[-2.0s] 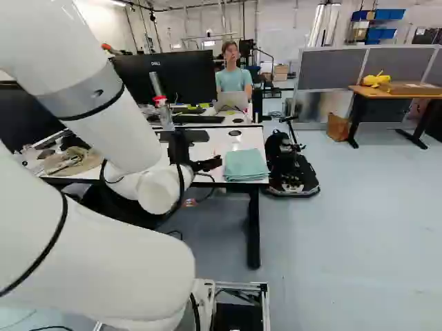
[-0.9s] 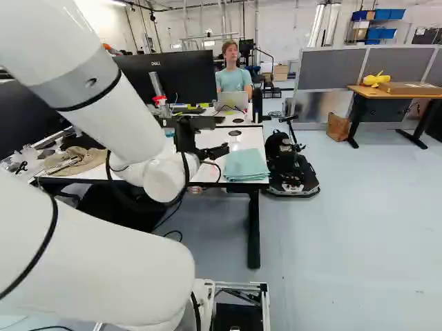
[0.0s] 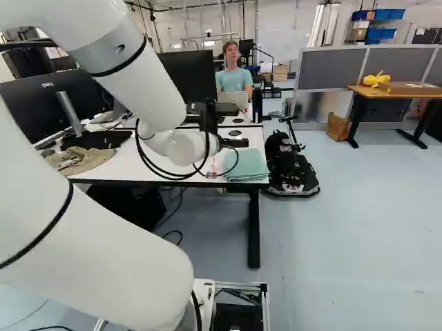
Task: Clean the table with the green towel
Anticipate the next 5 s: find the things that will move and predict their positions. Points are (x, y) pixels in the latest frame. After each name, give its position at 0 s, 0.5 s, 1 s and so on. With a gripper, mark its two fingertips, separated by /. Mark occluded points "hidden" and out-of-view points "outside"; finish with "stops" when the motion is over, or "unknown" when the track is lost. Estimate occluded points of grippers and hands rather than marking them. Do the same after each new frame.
robot's right gripper: (218, 141)/(247, 143) (226, 146)/(255, 151) (235, 148)/(263, 153) (236, 146)/(265, 152) (233, 149)/(261, 153) (234, 155)/(261, 160) (234, 157)/(261, 162) (234, 157)/(261, 162) (233, 158)/(260, 164) (242, 161)/(252, 163) (246, 161)/(249, 162)

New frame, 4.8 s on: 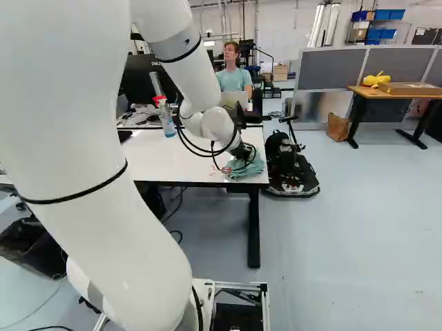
green towel: (245, 165) (245, 164) (241, 157) (236, 150) (230, 145) (226, 142) (224, 139) (224, 139) (225, 142) stops
robot's right gripper: (246, 162)/(249, 162) (246, 157)/(249, 158) (244, 149)/(247, 150) (238, 140)/(241, 140) (231, 136)/(234, 136) (225, 132)/(228, 132) (224, 128)/(227, 129) (225, 128)/(228, 128) (226, 134)/(228, 134) (226, 137)/(228, 137) (225, 141)/(228, 141)

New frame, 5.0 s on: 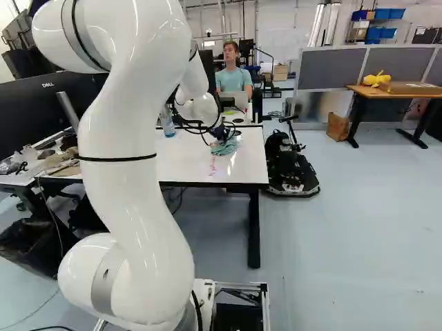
green towel: (224, 144) (224, 145) (224, 146) (224, 146) (224, 146) (226, 147) (233, 149) (240, 150) (243, 147) (238, 143) (236, 146)
robot's right gripper: (225, 141)/(228, 141) (225, 145)/(227, 145) (225, 145)/(227, 145) (225, 145)/(227, 145) (225, 144)/(227, 144) (227, 145)/(229, 145) (235, 147)/(238, 148) (244, 147)/(247, 148) (245, 143)/(247, 143) (238, 140)/(240, 140) (230, 141)/(232, 141)

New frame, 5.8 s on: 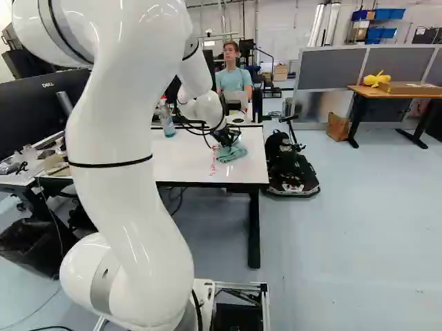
green towel: (231, 150) (237, 151) (241, 149) (241, 145) (237, 143) (233, 145) (230, 147) (231, 149) (234, 150) stops
robot's right gripper: (230, 147)/(232, 147) (239, 148)/(241, 148) (246, 145)/(248, 146) (243, 141)/(245, 142) (235, 139)/(238, 139) (228, 139)/(230, 139) (225, 143)/(228, 143) (230, 146)/(232, 147) (235, 146)/(238, 146) (235, 140)/(238, 140) (235, 138)/(238, 138)

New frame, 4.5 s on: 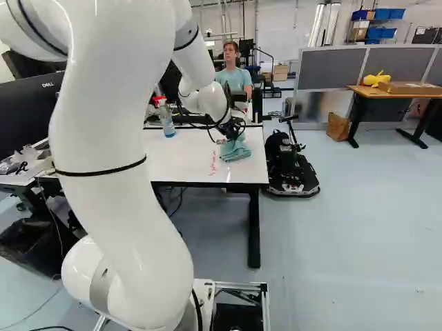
robot's right gripper: (235, 140)/(238, 140) (235, 138)/(238, 138) (234, 141)/(237, 142) (234, 145)/(237, 145) (234, 147)/(237, 147) (234, 143)/(237, 143) (237, 135)/(239, 135) (237, 131)/(240, 131) (236, 127)/(239, 127) (236, 133)/(239, 133) (237, 139)/(239, 139)

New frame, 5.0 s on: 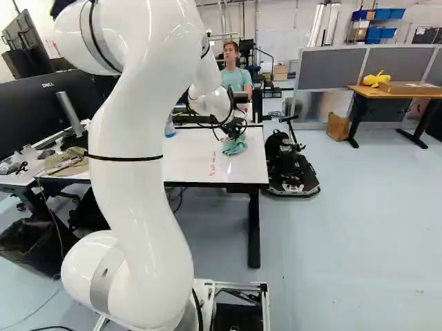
robot's right gripper: (237, 139)/(239, 139) (236, 140)/(239, 140) (236, 144)/(238, 144) (237, 142)/(239, 142) (237, 138)/(240, 138) (231, 138)/(233, 138) (227, 142)/(230, 142) (232, 145)/(235, 145) (241, 144)/(244, 144) (242, 140)/(244, 140) (235, 137)/(238, 137)

